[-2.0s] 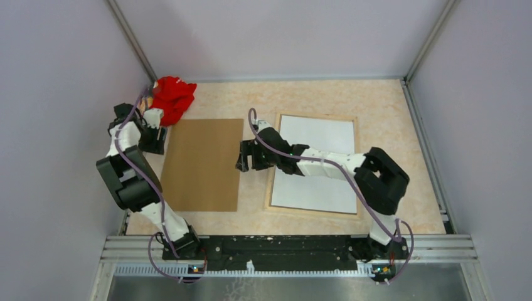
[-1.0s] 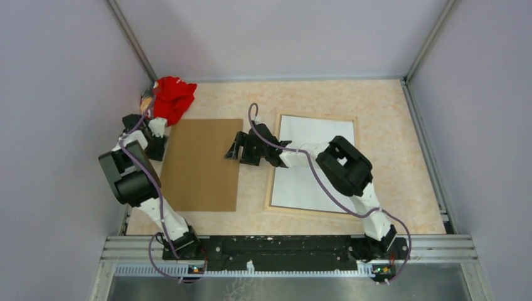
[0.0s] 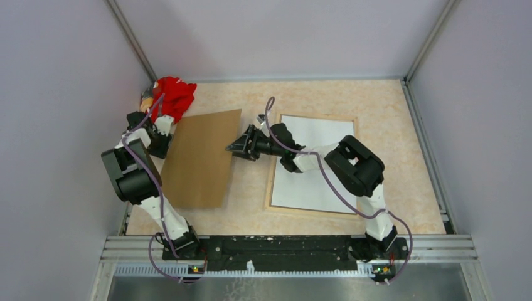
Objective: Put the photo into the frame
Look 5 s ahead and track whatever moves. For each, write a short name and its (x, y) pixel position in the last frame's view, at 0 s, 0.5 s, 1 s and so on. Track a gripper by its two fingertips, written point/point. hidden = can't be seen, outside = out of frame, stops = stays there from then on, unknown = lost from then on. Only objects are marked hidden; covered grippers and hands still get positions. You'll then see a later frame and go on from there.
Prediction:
brown backing board: (200, 160) (208, 156) (217, 159) (227, 135) (264, 100) (248, 103) (238, 106) (239, 107) (243, 124) (245, 133) (240, 137)
robot's left gripper: (159, 154)/(169, 158) (174, 154)/(184, 158) (181, 154)/(192, 159) (222, 107)/(234, 125) (224, 134)/(230, 161) (219, 126)/(225, 149) (216, 128)/(216, 128) (220, 125)/(220, 125) (224, 131)/(224, 131) (226, 141)/(226, 141) (222, 126)/(226, 143)
robot's right gripper: (225, 149)/(231, 154) (216, 141)/(220, 145) (230, 152)/(231, 153) (241, 129)/(241, 129) (273, 97)/(273, 97) (268, 100)/(268, 100) (260, 101)/(260, 103) (280, 110)/(290, 104) (299, 145)/(304, 120) (283, 150)/(283, 130) (273, 137)/(273, 137)

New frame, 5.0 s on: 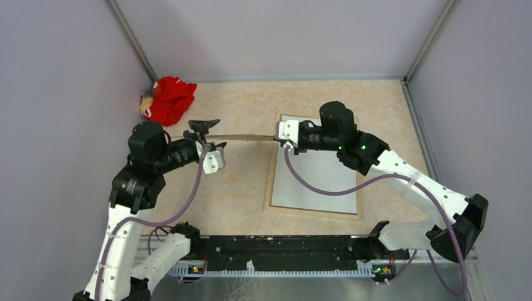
brown backing board: (239, 137) (258, 109) (294, 115) (288, 121) (280, 119) (282, 122) (294, 127) (310, 145) (319, 160) stops
robot's left gripper: (220, 120)/(227, 142) (202, 79)/(223, 110) (199, 88)/(218, 111) (196, 122)/(214, 138) (204, 120)/(221, 138) (212, 121)/(228, 140) (215, 128)/(230, 147) (218, 134)/(232, 152) (225, 139)/(237, 156) stops
robot's right gripper: (273, 136)/(273, 136) (272, 103)/(272, 103) (318, 95)/(318, 95) (323, 106)/(323, 106) (319, 105)/(319, 105) (320, 106)/(320, 106) (327, 111)/(327, 111) (347, 134)/(347, 134) (350, 140)/(350, 140) stops

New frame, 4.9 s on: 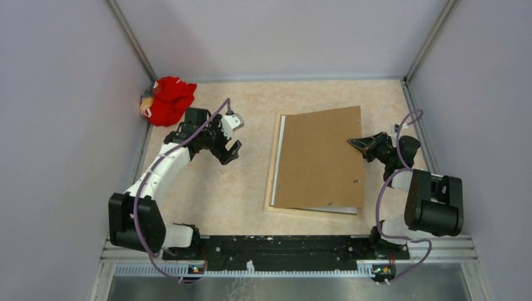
robot's left gripper: (226, 139)/(238, 156) (226, 138)/(238, 156) (226, 138)/(237, 156) (225, 138)/(237, 156) (225, 138)/(237, 156) (225, 138)/(237, 156) (225, 139)/(237, 157) (227, 140)/(238, 158) (244, 152)/(253, 167) (251, 156)/(259, 170) (258, 156)/(266, 169)
robot's right gripper: (349, 140)/(349, 140) (346, 138)/(346, 138) (343, 139)/(343, 139) (343, 142)/(343, 142) (342, 138)/(342, 138) (339, 141)/(347, 148) (338, 143)/(358, 150) (345, 146)/(355, 149) (351, 153)/(351, 153) (348, 145)/(348, 145) (344, 142)/(344, 142)

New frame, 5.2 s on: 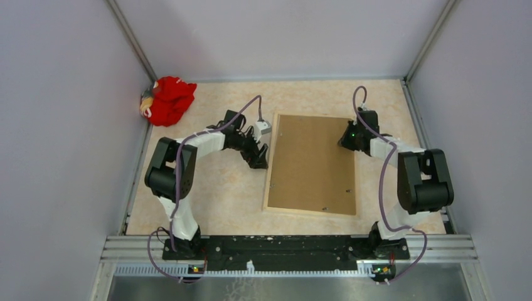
robot's left gripper: (260, 154)/(268, 167) (264, 147)/(271, 158) (265, 149)/(271, 158) (267, 151)/(271, 157) (267, 151)/(270, 156) (260, 143)/(265, 150) (260, 158)/(264, 163) (262, 166)/(265, 168) (265, 170)/(267, 171) stops
robot's right gripper: (339, 143)/(339, 143) (353, 137)/(361, 142) (349, 140)/(356, 145) (346, 140)/(352, 144) (342, 138)/(350, 143) (344, 147)/(349, 149) (296, 164)/(303, 166) (272, 184)/(276, 185) (269, 185)/(274, 186) stops

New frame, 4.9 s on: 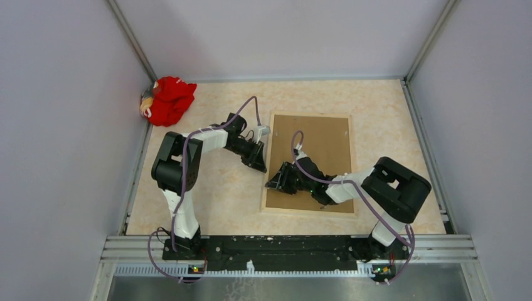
robot's left gripper: (266, 170)/(267, 171) (266, 170)/(266, 171) (266, 171)/(266, 171) (266, 171)/(266, 171) (266, 171)/(266, 171) (266, 171)/(266, 171) (266, 170)/(266, 170) (267, 168)/(267, 168) (270, 153)/(272, 154) (273, 145)/(274, 145) (274, 144)/(274, 145)
robot's right gripper: (266, 184)/(271, 186) (266, 185)/(270, 187) (265, 188)/(270, 191) (265, 187)/(270, 189) (265, 185)/(269, 187) (265, 185)/(269, 187) (265, 184)/(268, 185) (265, 181)/(268, 183) (289, 150)/(295, 153) (286, 132)/(291, 135) (281, 129)/(286, 132)

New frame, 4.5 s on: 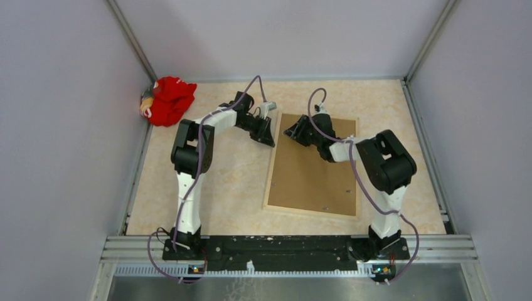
brown backing board: (315, 164) (315, 164) (315, 164) (315, 164) (315, 164) (315, 164) (315, 164) (315, 164) (314, 163) (313, 162) (301, 153)
light wooden picture frame: (315, 164) (315, 164) (315, 164) (315, 164) (315, 164) (315, 164) (315, 164) (315, 164) (314, 163) (313, 162) (301, 153)
robot's left gripper: (273, 145)/(274, 145) (274, 144)/(274, 145) (274, 144)/(274, 144) (274, 144)/(274, 144) (274, 144)/(274, 144) (274, 144)/(274, 144) (274, 145)/(274, 145) (273, 145)/(273, 145) (263, 155)/(264, 156) (265, 171)/(265, 172) (268, 185)/(270, 189)
robot's right gripper: (285, 132)/(291, 135) (281, 129)/(286, 132) (280, 130)/(284, 133) (279, 131)/(284, 133) (278, 132)/(283, 134) (277, 131)/(282, 134) (276, 129)/(280, 133) (276, 130)/(281, 134) (324, 115)/(338, 125) (343, 125)/(356, 137) (277, 101)/(291, 107)

